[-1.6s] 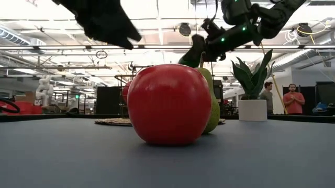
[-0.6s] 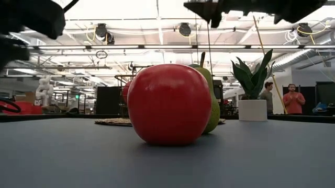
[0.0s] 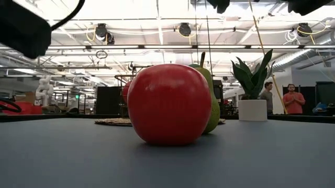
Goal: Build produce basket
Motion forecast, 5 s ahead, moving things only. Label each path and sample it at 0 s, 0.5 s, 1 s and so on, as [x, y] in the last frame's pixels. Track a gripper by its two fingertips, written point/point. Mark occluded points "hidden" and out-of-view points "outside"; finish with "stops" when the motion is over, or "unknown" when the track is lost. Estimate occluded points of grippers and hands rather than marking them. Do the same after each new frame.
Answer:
green pear: [199, 102] [199, 102] [199, 102] [199, 102] [199, 102] [199, 102] [199, 102] [199, 102] [197, 96] [188, 62] [183, 42]
green lime: hidden hidden [111, 57] [145, 49] hidden hidden hidden hidden hidden hidden hidden
robot's left gripper: outside outside [123, 56]/[129, 52] [142, 63]/[152, 65] [136, 79]/[150, 80] [144, 30]/[155, 22] [140, 51]/[151, 39] [124, 72]/[138, 63] [124, 72]/[137, 63] [124, 72]/[137, 64] [125, 74]/[139, 66]
robot's right gripper: outside outside outside outside outside [188, 1]/[186, 22] [208, 34]/[204, 49] [185, 56]/[187, 66] [191, 73]/[191, 74] [188, 58]/[188, 59] outside

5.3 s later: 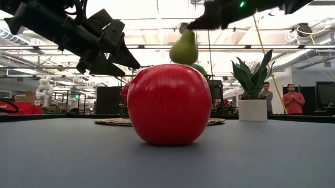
large red apple: [169, 104] [169, 104] [169, 104] [169, 104] [169, 104] [169, 104] [169, 104] [169, 104] [169, 104] [167, 104] [165, 98]
green pear: [184, 49] [174, 50] [149, 59] [146, 74] [141, 84] hidden hidden hidden hidden hidden hidden
robot's left gripper: [126, 74]/[140, 67] [127, 75]/[140, 68] [128, 78]/[142, 71] [125, 82]/[138, 76] [124, 82]/[138, 74] [127, 78]/[140, 68] [134, 73]/[145, 60] [133, 73]/[144, 60] stops
robot's right gripper: [187, 29]/[187, 29] [181, 37]/[181, 37] [157, 46]/[157, 47] [149, 61]/[151, 61] [143, 54]/[148, 55] [174, 11]/[171, 22] outside/[215, 16] [188, 22]/[173, 44] [177, 57]/[167, 68] [158, 72]/[152, 79] [155, 87]/[154, 88]

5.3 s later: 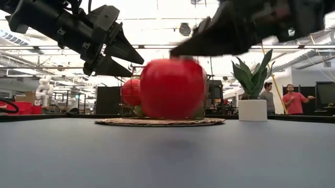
large red apple: [172, 89] [166, 27] [155, 77] stops
robot's left gripper: [132, 75]/[143, 62] [134, 72]/[145, 57] [136, 70]/[144, 54] [125, 48]/[128, 24] outside outside outside outside outside outside outside
robot's right gripper: [164, 66]/[164, 66] [169, 15]/[169, 15] [162, 42]/[165, 43] [157, 3]/[154, 14] outside outside outside outside outside outside outside

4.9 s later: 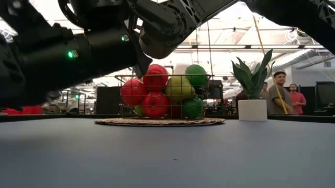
red apple: hidden [0, 106] [17, 103] [95, 75] [176, 48] [167, 69] [165, 76] [163, 77] stops
robot's left gripper: outside outside outside outside [47, 82]/[47, 81] [77, 88]/[79, 88] [88, 83]/[93, 84] [116, 53]/[121, 53] [167, 34]/[167, 34] [172, 23]/[172, 23] [169, 29]/[170, 28]
robot's right gripper: outside outside outside [102, 68]/[109, 58] [165, 47]/[170, 53] [157, 71]/[161, 75] [156, 64]/[164, 70] [167, 21]/[170, 32] [219, 27]/[214, 32] [239, 36]/[239, 36] [250, 27]/[250, 27]

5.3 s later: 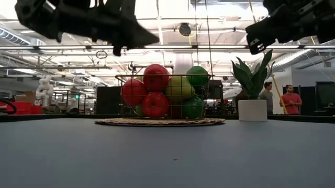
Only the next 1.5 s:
robot's left gripper: [160, 38]/[160, 37] [136, 46]/[137, 45] [121, 62]/[124, 58] [121, 63]/[125, 57]
robot's right gripper: [244, 34]/[244, 34] [236, 35]/[236, 35] [231, 43]/[231, 43] [225, 38]/[225, 38]

